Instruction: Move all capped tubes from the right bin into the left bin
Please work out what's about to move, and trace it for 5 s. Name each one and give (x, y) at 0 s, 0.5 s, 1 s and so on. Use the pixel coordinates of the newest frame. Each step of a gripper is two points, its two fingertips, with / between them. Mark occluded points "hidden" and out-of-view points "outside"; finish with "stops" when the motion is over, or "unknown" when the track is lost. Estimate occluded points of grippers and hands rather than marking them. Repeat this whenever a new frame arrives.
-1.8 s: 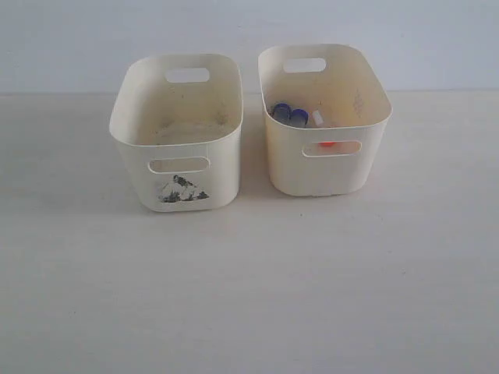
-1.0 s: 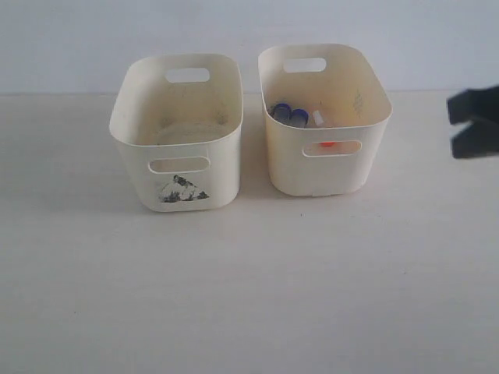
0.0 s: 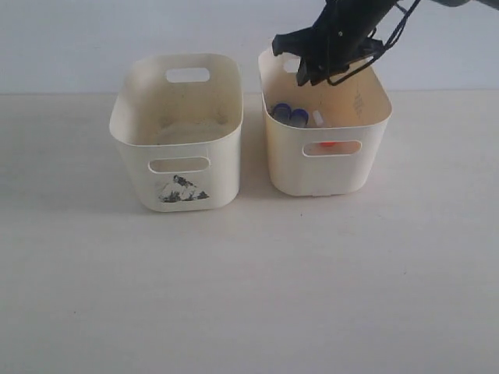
plain cream bin: (322, 120) (328, 120) (318, 123) (311, 125) stops
clear tube with blue cap: (296, 125) (300, 124) (297, 126) (296, 125) (301, 113) (306, 59) (257, 44) (207, 85) (188, 141) (183, 149) (172, 150)
clear tube with orange cap: (324, 129) (327, 129) (321, 134) (317, 139) (322, 142) stops
robot's right gripper: (296, 80)/(309, 80) (297, 101)/(328, 100) (295, 111)/(326, 110) (280, 137)/(311, 137) (291, 148)/(309, 147) (294, 54)/(315, 54) (216, 39)/(239, 45) (158, 65)/(184, 70) (180, 93)/(210, 92) (310, 38)/(310, 38) (298, 110)/(335, 103)

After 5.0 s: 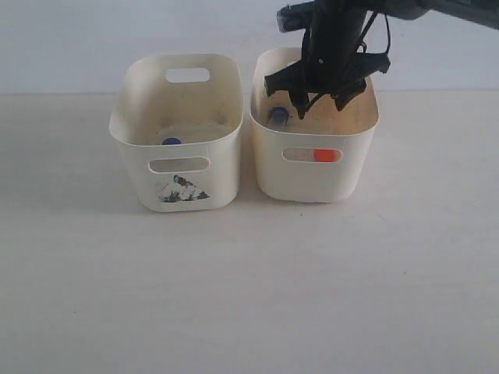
clear tube with blue cap: (172, 150) (161, 153) stops
clear tube with orange cap: (324, 143) (325, 142) (323, 139) (315, 139) (310, 139) (310, 140) (286, 113) (231, 44) (182, 123) hidden hidden
robot's right gripper: (298, 110)/(335, 103) (303, 138)/(338, 131) (313, 141)/(347, 132) (305, 109)/(342, 101) (280, 114)/(316, 111) (289, 153)/(322, 149) (297, 97)/(323, 94) (208, 47)/(240, 53) (155, 123)/(195, 126) (228, 47)/(254, 50) (267, 89)/(287, 96)

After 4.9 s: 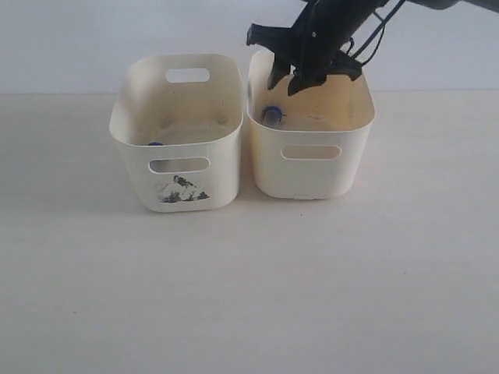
robot's right gripper: (266, 83)/(287, 90) (256, 100)/(289, 112) (258, 119)/(291, 129) (263, 136)/(296, 145) (275, 137)/(298, 142) (288, 139)/(301, 141) (301, 93)/(302, 93) (274, 104)/(303, 111) (271, 122)/(299, 131) (258, 120)/(284, 134) (258, 132)/(294, 140)

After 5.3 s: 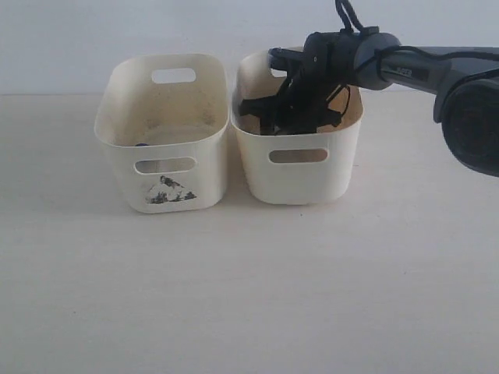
clear tube with blue cap: hidden hidden (285, 80) (249, 33) (210, 50) (180, 67) hidden hidden hidden hidden hidden
robot's right gripper: (264, 136)/(292, 139) (279, 142)/(296, 142) (282, 63)/(303, 65) (219, 24)/(241, 34) (205, 53)/(228, 60) (146, 50)/(173, 56) (135, 85)/(188, 92) (219, 72)/(219, 72) (306, 69)/(306, 69) (317, 57)/(318, 56) (299, 82)/(330, 76)

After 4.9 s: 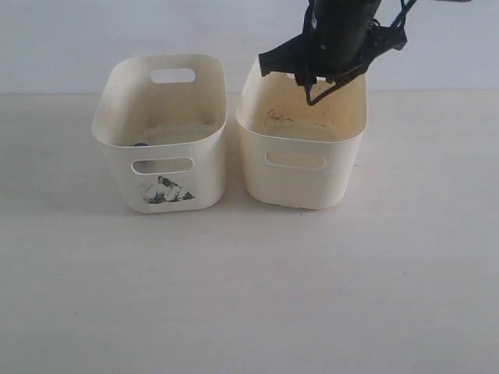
plain cream bin: (300, 129) (300, 129) (305, 130) (310, 130) (313, 130) stops
robot's right gripper: (304, 84)/(334, 78) (283, 121)/(311, 120) (287, 133)/(315, 133) (332, 137)/(361, 131) (336, 133)/(365, 127) (300, 103)/(328, 102) (290, 114)/(322, 112) (295, 136)/(334, 133) (305, 146)/(343, 144) (306, 144)/(344, 143) (296, 132)/(335, 133)

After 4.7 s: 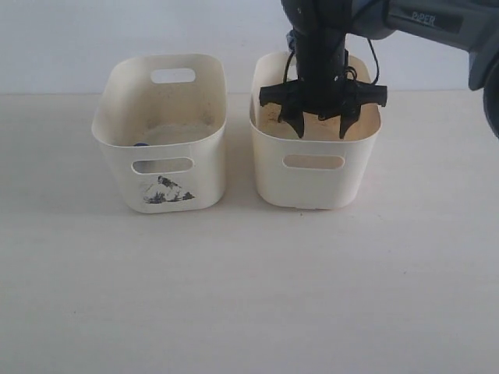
plain cream bin: (313, 130) (314, 130) (316, 130) (317, 129) (320, 129) (319, 130) (319, 130) (322, 130) stops
robot's right gripper: (302, 134)/(341, 134) (297, 140)/(335, 141) (305, 139)/(343, 138) (306, 155)/(343, 153) (307, 167)/(343, 165) (318, 174)/(323, 174) (317, 157)/(318, 157) (307, 131)/(342, 127) (313, 163)/(352, 154) (314, 172)/(352, 163) (309, 174)/(348, 164)

